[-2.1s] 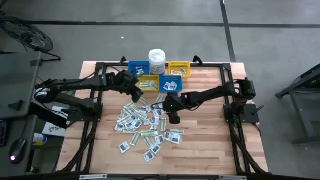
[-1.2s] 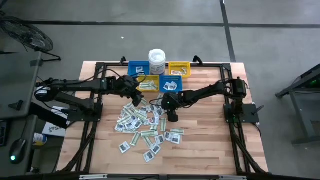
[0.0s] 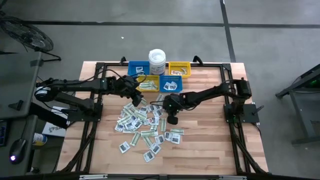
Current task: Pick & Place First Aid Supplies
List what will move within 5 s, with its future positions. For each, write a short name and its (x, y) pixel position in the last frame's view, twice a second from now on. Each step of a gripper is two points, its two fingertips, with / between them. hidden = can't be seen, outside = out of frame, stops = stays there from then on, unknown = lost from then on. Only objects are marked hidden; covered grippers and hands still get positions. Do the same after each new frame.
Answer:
long wrapped adhesive bandage: hidden (164, 96) (163, 95) (163, 105) (167, 109) (165, 106) (159, 102) (158, 101) (156, 99) (160, 93) (152, 84)
robot's left gripper: (141, 93)/(143, 96) (148, 89)/(150, 92) (154, 90)/(156, 93) (156, 96)/(157, 99) (160, 96)/(157, 100) (159, 96)/(156, 100) (158, 99)/(155, 103) (157, 100)/(155, 103) (156, 102)/(156, 102) (160, 97)/(160, 97) (148, 84)/(148, 84)
robot's right gripper: (166, 112)/(166, 112) (164, 103)/(164, 103) (161, 99)/(161, 99) (161, 112)/(161, 112) (174, 114)/(174, 114) (166, 110)/(166, 110) (161, 105)/(161, 105) (159, 102)/(159, 102) (158, 100)/(158, 100) (164, 95)/(160, 91) (165, 87)/(163, 82)

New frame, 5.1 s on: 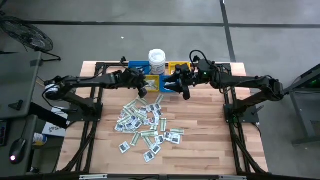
robot's left gripper: (148, 83)/(148, 83) (146, 82)/(146, 82) (146, 78)/(148, 81) (144, 75)/(146, 79) (144, 81)/(146, 86) (147, 89)/(148, 94) (147, 95)/(147, 100) stops
robot's right gripper: (164, 87)/(163, 82) (164, 86)/(163, 81) (164, 88)/(164, 83) (171, 103)/(173, 98) (187, 120)/(191, 117) (186, 128)/(190, 126) (185, 130)/(189, 130) (183, 133)/(187, 132) (180, 135)/(184, 135) (179, 130)/(182, 131) (181, 129)/(181, 129)

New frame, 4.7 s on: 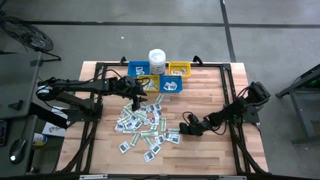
long wrapped adhesive bandage: (175, 131) (175, 130) (174, 119) (173, 106) (172, 100) (170, 95) (166, 95) (164, 93) (164, 93) (154, 85) (150, 83)
robot's left gripper: (147, 95)/(147, 100) (147, 95)/(147, 100) (147, 95)/(147, 100) (152, 96)/(153, 100) (159, 92)/(158, 96) (159, 91)/(159, 95) (159, 91)/(159, 95) (159, 93)/(159, 94) (159, 93)/(159, 93) (153, 85)/(153, 85) (147, 82)/(147, 82)
robot's right gripper: (180, 129)/(182, 130) (181, 129)/(181, 129) (179, 121)/(179, 121) (178, 108)/(178, 108) (178, 103)/(178, 103) (176, 98)/(176, 98) (173, 96)/(173, 96) (170, 94)/(170, 94) (170, 94)/(170, 93) (173, 90)/(174, 85) (174, 89)/(176, 84)

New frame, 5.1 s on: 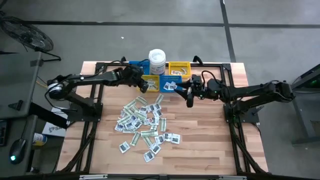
square white wipe packet: (175, 138) (175, 138) (175, 138) (175, 138) (175, 138) (175, 138) (175, 138) (175, 138) (174, 137) (173, 123) (172, 100)
robot's left gripper: (147, 82)/(147, 82) (147, 82)/(147, 82) (142, 78)/(146, 80) (144, 78)/(147, 81) (147, 87)/(149, 91) (146, 95)/(148, 99) stops
robot's right gripper: (174, 89)/(176, 84) (174, 90)/(176, 85) (174, 92)/(175, 87) (179, 117)/(179, 112) (180, 134)/(180, 128) (175, 141)/(175, 135) (175, 137)/(176, 131) (177, 137)/(177, 133) (177, 135)/(177, 135) (173, 123)/(173, 123) (173, 96)/(173, 96)

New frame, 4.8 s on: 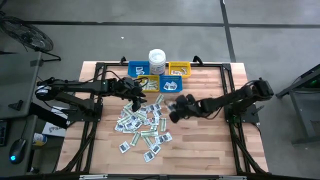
square white wipe packet: (171, 107) (174, 89) (172, 85) stops
robot's right gripper: (172, 105)/(172, 105) (176, 87)/(176, 87) (174, 84)/(174, 84) (173, 84)/(175, 83) (167, 95)/(169, 93) (167, 121)/(168, 117) (167, 132)/(167, 128) (168, 135)/(167, 131) (168, 134)/(167, 130) (168, 136)/(167, 131) (168, 133)/(168, 133)

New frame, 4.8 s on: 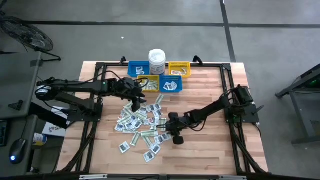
square white wipe packet: (167, 136) (165, 135) (164, 126) (165, 104) (169, 89) (171, 86) (172, 86) stops
robot's right gripper: (168, 134)/(168, 132) (168, 133)/(168, 133) (166, 125)/(166, 125) (170, 101)/(170, 101) (176, 87)/(176, 87) (175, 85)/(175, 85) (169, 86)/(172, 85) (161, 97)/(163, 93) (160, 102)/(162, 98) (159, 101)/(162, 95) (157, 100)/(160, 95)

